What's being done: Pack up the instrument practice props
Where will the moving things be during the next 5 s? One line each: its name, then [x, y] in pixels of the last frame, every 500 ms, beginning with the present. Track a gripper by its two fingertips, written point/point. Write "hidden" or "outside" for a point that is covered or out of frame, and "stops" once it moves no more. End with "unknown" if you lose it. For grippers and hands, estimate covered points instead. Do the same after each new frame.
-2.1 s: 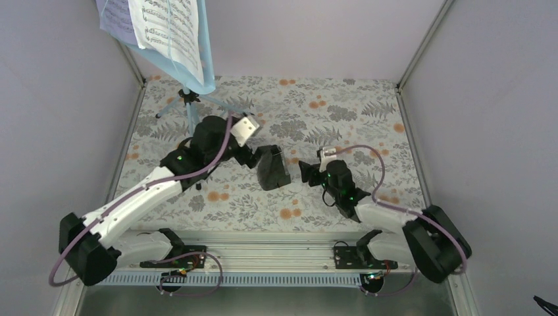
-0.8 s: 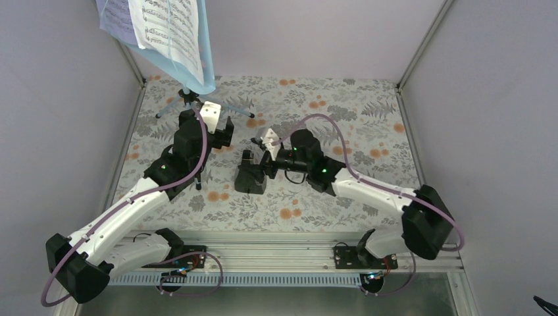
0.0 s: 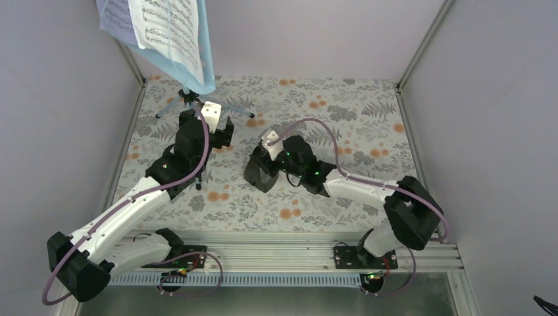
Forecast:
black metronome: [261, 171] [304, 146] [329, 131] stops
light blue music stand: [177, 72] [177, 72] [177, 72] [179, 70] [189, 69] [223, 70] [257, 68] [265, 68] stops
purple music sheet: [126, 16] [126, 16] [126, 16] [124, 16] [129, 21] [169, 37] [220, 44] [230, 45] stops
white music sheet: [168, 31] [168, 31] [168, 31] [175, 30] [203, 30] [272, 33] [316, 30] [326, 28] stops
robot's left gripper: [195, 109]/[228, 117] [195, 110]/[228, 118] [181, 136]/[210, 132] [191, 130]/[205, 127] [211, 131]/[214, 131] [255, 145]/[259, 144] [289, 142]/[293, 141] [276, 153]/[299, 148] [200, 138]/[222, 130] [189, 118]/[204, 124] [184, 114]/[195, 126]
robot's right gripper: [251, 155]/[261, 145] [316, 122]/[330, 123] [329, 112]/[352, 117] [330, 103]/[358, 105] [332, 113]/[360, 114] [335, 117]/[362, 120] [336, 119]/[364, 121] [336, 123]/[364, 125] [314, 138]/[334, 129] [295, 152]/[301, 130] [281, 143]/[284, 118]

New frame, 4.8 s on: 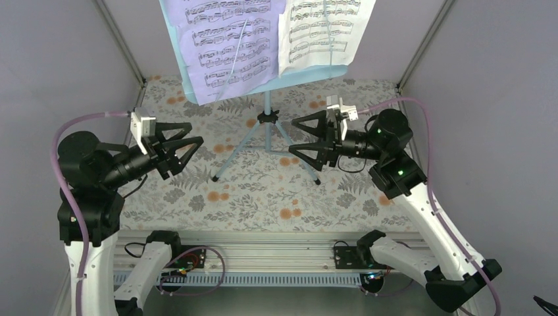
purple music sheet: [228, 44] [228, 44] [228, 44] [228, 44] [228, 42] [227, 41] [155, 35] [155, 122] [197, 153] [186, 145] [181, 153]
robot's left gripper: [191, 125]/[202, 138] [182, 94]/[192, 98] [187, 89]/[195, 91] [195, 87]/[200, 88] [206, 84]/[209, 84] [205, 82]/[205, 82] [156, 86]/[156, 86] [168, 142]/[169, 141] [187, 174]/[187, 174] [186, 181]/[186, 181] [178, 185]/[190, 170]
robot's right gripper: [290, 149]/[292, 124] [271, 120]/[276, 99] [251, 93]/[259, 78] [234, 71]/[242, 58] [222, 57]/[229, 47] [221, 53]/[222, 52] [223, 51]/[224, 50] [222, 55]/[225, 51] [221, 60]/[229, 50] [222, 65]/[235, 47] [231, 76]/[243, 50]

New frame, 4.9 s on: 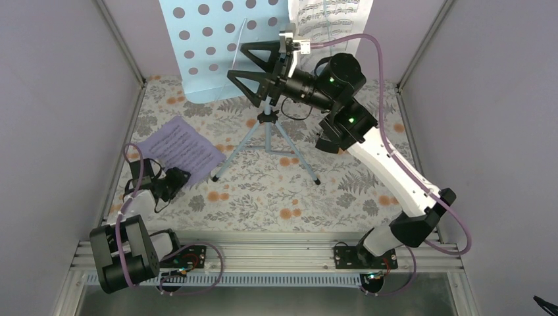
light blue music stand: [264, 67] [264, 67] [264, 67] [265, 67] [282, 66] [306, 64] stops
white music sheet: [328, 29] [326, 29] [325, 29] [326, 29] [339, 31] [358, 32] stops
robot's left gripper: [181, 184]/[189, 174] [149, 161]/[169, 143] [142, 148]/[165, 133] [145, 148]/[169, 135] [146, 147]/[170, 136] [147, 146]/[171, 134] [115, 86]/[144, 81] [186, 71]/[205, 75] [256, 50]/[272, 63] [286, 59]/[305, 68] [301, 58]/[314, 64]
robot's right gripper: [229, 73]/[242, 49] [267, 106]/[282, 75] [282, 152]/[304, 139] [275, 134]/[286, 126] [283, 131]/[285, 129] [297, 128]/[301, 127] [284, 132]/[311, 123] [280, 131]/[299, 109] [324, 71]/[357, 57] [327, 53]/[362, 48] [339, 45]/[362, 41]

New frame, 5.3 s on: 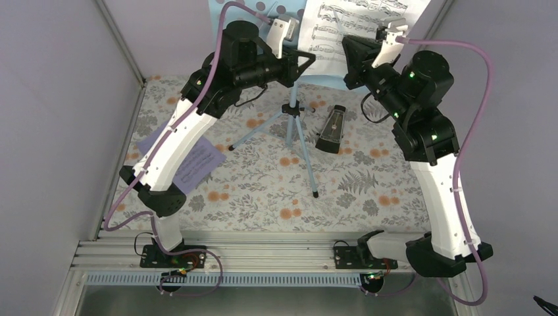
white music sheet: [360, 32] [345, 36] [334, 37] [329, 37] [313, 47] [292, 60] [263, 100] [218, 137] [189, 149] stops
robot's left gripper: [313, 57]/[314, 58] [308, 60]/[308, 60] [290, 66]/[291, 66] [291, 66]/[291, 66] [291, 68]/[292, 68] [272, 98]/[272, 99] [233, 151]/[233, 151] [203, 168]/[203, 168] [187, 179]/[188, 178] [177, 175]/[190, 158] [143, 156]/[165, 139]
robot's right gripper: [344, 40]/[346, 40] [341, 50]/[342, 49] [338, 53]/[355, 45] [338, 39]/[351, 35] [341, 46]/[343, 46] [326, 53]/[358, 35] [333, 66]/[368, 47] [338, 81]/[373, 63] [334, 89]/[367, 74] [317, 137]/[340, 133] [304, 156]/[323, 156]

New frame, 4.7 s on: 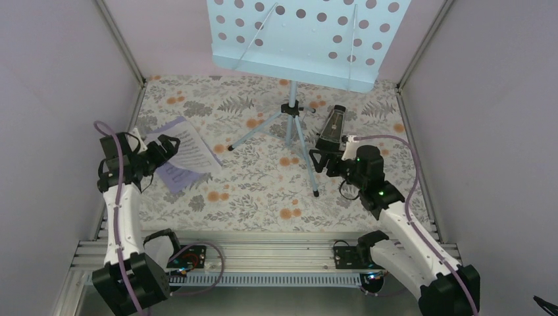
light blue music stand: [303, 64] [303, 64] [295, 70] [282, 81] stops
robot's left gripper: [161, 156]/[178, 140] [134, 148]/[159, 132] [141, 134]/[166, 122] [192, 135]/[214, 133] [242, 143]/[259, 151] [251, 130]/[267, 142] stops
robot's right gripper: [310, 151]/[332, 152] [297, 166]/[315, 165] [274, 188]/[290, 181] [252, 207]/[269, 196] [287, 158]/[304, 158] [282, 130]/[286, 145] [278, 126]/[279, 133] [279, 128]/[279, 129] [284, 120]/[285, 129] [282, 124]/[282, 126] [281, 125]/[282, 126]

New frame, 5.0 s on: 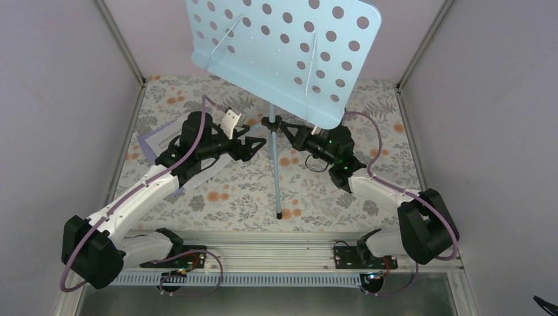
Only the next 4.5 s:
robot's right gripper: [281, 126]/[282, 126] [282, 128]/[284, 127] [287, 134]/[305, 118] [294, 133]/[308, 132] [283, 126]/[281, 144] [284, 115]/[280, 131] [283, 117]/[280, 127] [282, 121]/[281, 123] stops

